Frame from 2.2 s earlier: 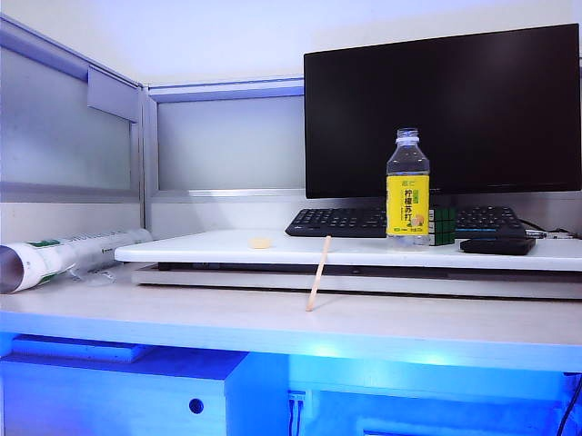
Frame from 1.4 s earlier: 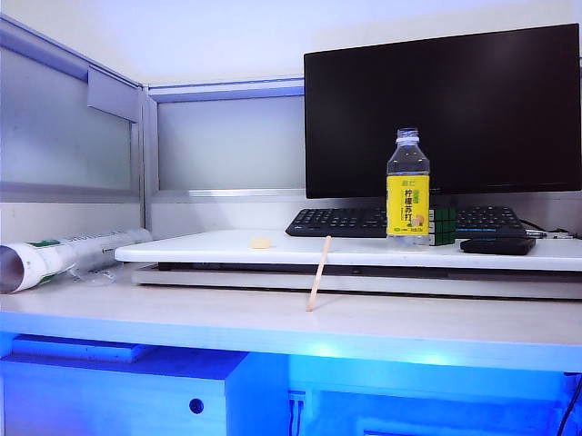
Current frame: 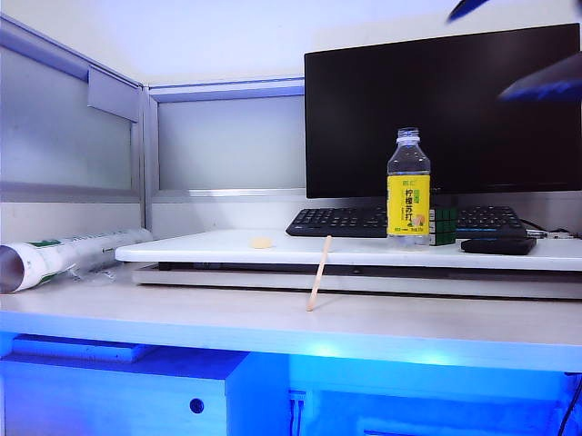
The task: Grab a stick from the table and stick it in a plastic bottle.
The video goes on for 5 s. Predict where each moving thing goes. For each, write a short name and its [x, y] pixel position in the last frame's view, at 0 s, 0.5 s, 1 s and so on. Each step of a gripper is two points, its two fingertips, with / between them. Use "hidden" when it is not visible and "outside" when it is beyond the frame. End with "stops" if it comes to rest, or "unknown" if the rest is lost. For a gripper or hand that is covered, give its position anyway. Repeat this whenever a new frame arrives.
wooden stick: [319, 273] [319, 273] [319, 273] [319, 273] [316, 271] [310, 242] [301, 146] [314, 73] [348, 38] [385, 34] [397, 58]
robot's left gripper: outside outside outside outside outside outside outside outside/[23, 5] outside/[24, 15] outside/[25, 30] outside/[25, 35]
robot's right gripper: [454, 10]/[507, 89] [325, 179]/[374, 232] [292, 215]/[337, 262] [289, 248]/[334, 290] [298, 270]/[319, 289] [303, 271]/[305, 273] [292, 167]/[293, 169] [306, 62]/[308, 64] [332, 22]/[334, 23] [375, 27]/[377, 27] [384, 59]/[386, 59]

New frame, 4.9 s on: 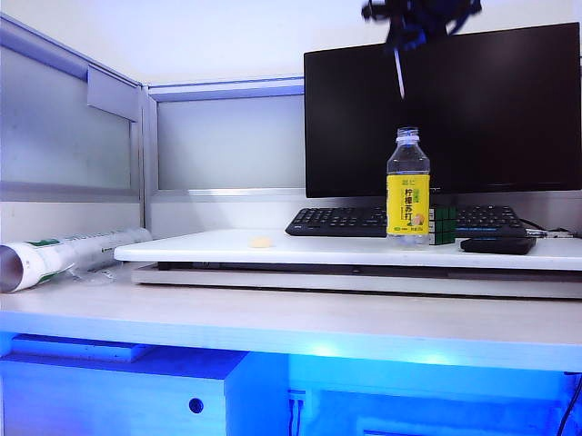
wooden stick: [397, 53] [402, 71] [411, 77] [406, 90] [401, 102] [400, 129] [407, 203] stops
robot's left gripper: outside/[25, 35] outside/[25, 39] outside/[25, 39] outside/[25, 40] outside/[25, 40] outside/[25, 40] outside/[25, 41] outside/[16, 53] outside outside outside
robot's right gripper: [384, 50]/[386, 50] [391, 70]/[393, 70] [401, 70]/[403, 70] [397, 86]/[399, 86] [394, 103]/[396, 103] [386, 102]/[400, 103] [398, 93]/[399, 94] [421, 23]/[423, 23] [493, 33]/[495, 33] [574, 68]/[577, 68] outside

